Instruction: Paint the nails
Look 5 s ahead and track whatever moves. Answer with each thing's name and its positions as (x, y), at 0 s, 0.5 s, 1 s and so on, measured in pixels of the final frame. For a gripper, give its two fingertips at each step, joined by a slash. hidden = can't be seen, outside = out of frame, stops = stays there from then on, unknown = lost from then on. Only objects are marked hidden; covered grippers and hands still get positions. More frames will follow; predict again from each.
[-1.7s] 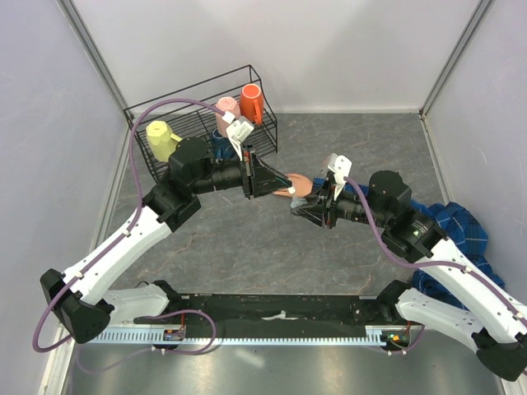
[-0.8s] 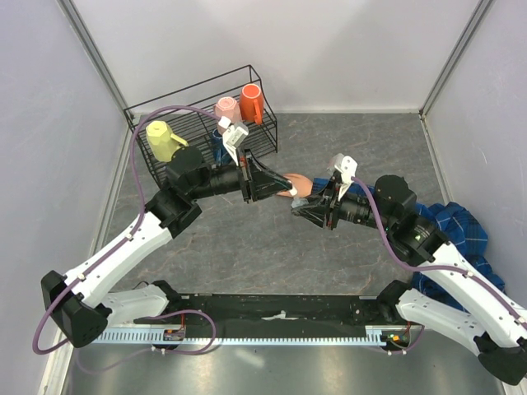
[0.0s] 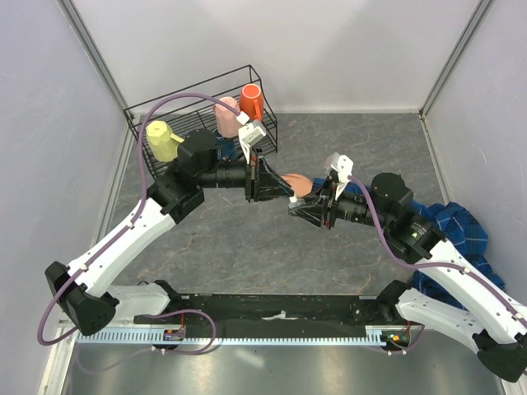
white nail polish brush cap: (293, 197) (291, 197) (289, 200) (296, 184) (302, 166) (302, 158) (303, 158) (306, 161) (302, 179) (299, 182) (302, 160)
glass nail polish bottle: (296, 206) (293, 207) (292, 211) (299, 195) (305, 177) (306, 170) (306, 171) (308, 174) (304, 190) (301, 193) (306, 172)
robot's left gripper: (293, 191)/(294, 193) (290, 191)/(291, 193) (291, 199)/(291, 202) (269, 180)/(276, 202) (273, 162)/(290, 170) (290, 154)/(304, 160) (300, 153)/(308, 156) (309, 157)/(310, 158) (300, 189)/(300, 191) (290, 167)/(294, 188) (282, 152)/(296, 158)
robot's right gripper: (290, 209)/(293, 203) (288, 208)/(290, 202) (286, 217)/(287, 211) (295, 195)/(297, 188) (299, 175)/(303, 170) (299, 171)/(303, 167) (298, 171)/(303, 167) (301, 172)/(305, 168) (293, 204)/(295, 197) (295, 191)/(297, 185) (300, 172)/(305, 167)

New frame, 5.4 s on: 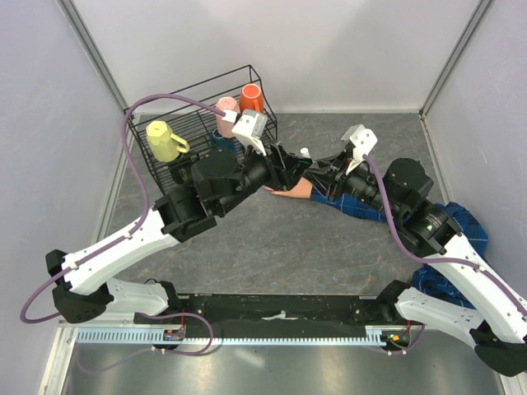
white nail polish brush cap: (306, 155) (304, 160) (304, 178) (299, 177) (299, 164) (302, 159) (302, 168) (300, 185) (301, 170) (303, 163) (306, 164)
glass nail polish bottle: (310, 167) (310, 172) (307, 189) (302, 188) (304, 174) (307, 170) (307, 179) (304, 195) (305, 181) (306, 175) (308, 175)
robot's left gripper: (296, 155)/(310, 159) (310, 156)/(311, 156) (308, 183)/(308, 185) (290, 160)/(293, 184) (290, 158)/(306, 173) (297, 154)/(309, 161) (314, 163)/(314, 164) (304, 188)/(303, 189) (282, 150)/(288, 172) (285, 154)/(298, 164) (299, 152)/(312, 158)
robot's right gripper: (302, 168)/(307, 163) (302, 169)/(307, 164) (298, 194)/(301, 187) (295, 192)/(298, 185) (297, 176)/(300, 170) (298, 174)/(302, 168) (301, 176)/(304, 170) (296, 201)/(298, 194) (299, 188)/(301, 181) (300, 170)/(304, 165) (301, 168)/(305, 163)

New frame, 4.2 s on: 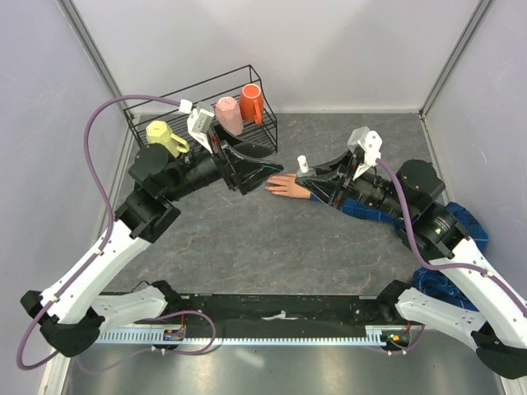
white nail polish brush cap: (302, 163) (305, 164) (307, 164) (309, 165) (300, 173) (299, 169) (302, 163) (302, 162) (301, 179) (300, 178) (303, 165)
glass nail polish bottle: (306, 174) (307, 175) (309, 175) (310, 176) (303, 183) (302, 179) (305, 173) (305, 173) (305, 189) (303, 188) (305, 176)
robot's left gripper: (273, 150)/(282, 165) (291, 153)/(305, 160) (303, 150)/(313, 155) (313, 177)/(313, 177) (299, 166)/(292, 183) (279, 155)/(286, 169) (297, 158)/(314, 167) (307, 160)/(311, 163) (308, 185)/(308, 185) (296, 163)/(287, 179) (274, 149)/(281, 164)
robot's right gripper: (298, 177)/(302, 171) (301, 168)/(305, 163) (301, 168)/(305, 163) (300, 184)/(303, 177) (292, 192)/(294, 185) (295, 182)/(298, 176) (298, 177)/(301, 171) (298, 176)/(302, 170) (295, 193)/(297, 185) (291, 191)/(293, 184) (298, 177)/(301, 171)

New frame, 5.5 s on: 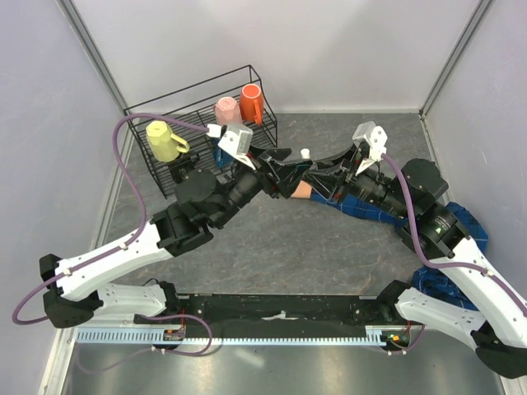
white nail polish brush cap: (306, 156) (305, 156) (299, 181) (288, 192) (294, 169) (301, 159) (302, 158) hidden hidden hidden hidden
glass nail polish bottle: (308, 167) (308, 167) (301, 191) (290, 201) (298, 180) (304, 170) (305, 170) (306, 175) (304, 178) (289, 172) hidden
robot's left gripper: (291, 149)/(310, 159) (305, 156)/(308, 158) (305, 177)/(305, 177) (288, 194)/(288, 194) (267, 140)/(271, 155) (291, 147)/(302, 158) (303, 151)/(309, 156) (304, 153)/(313, 160) (304, 162)/(310, 166) (303, 165)/(304, 165) (252, 163)/(253, 163)
robot's right gripper: (299, 170)/(303, 164) (298, 171)/(302, 165) (295, 186)/(297, 179) (284, 210)/(283, 202) (290, 183)/(293, 176) (297, 172)/(301, 166) (298, 173)/(302, 167) (297, 177)/(301, 171) (296, 180)/(300, 174) (292, 187)/(302, 168) (306, 201)/(328, 177)

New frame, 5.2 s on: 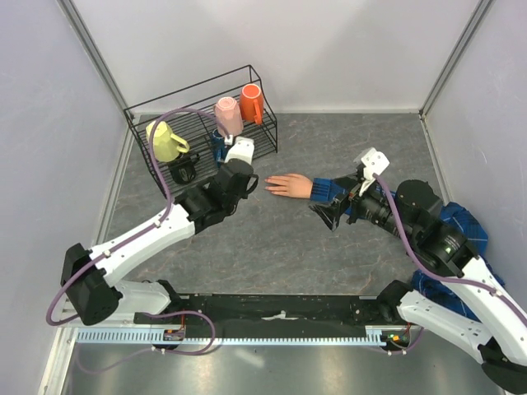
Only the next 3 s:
robot's left gripper: (236, 176)/(237, 177) (219, 188)/(220, 188) (218, 191)/(219, 190) (218, 195)/(219, 195) (218, 196)/(219, 196) (218, 197)/(219, 197) (210, 197)/(223, 191)

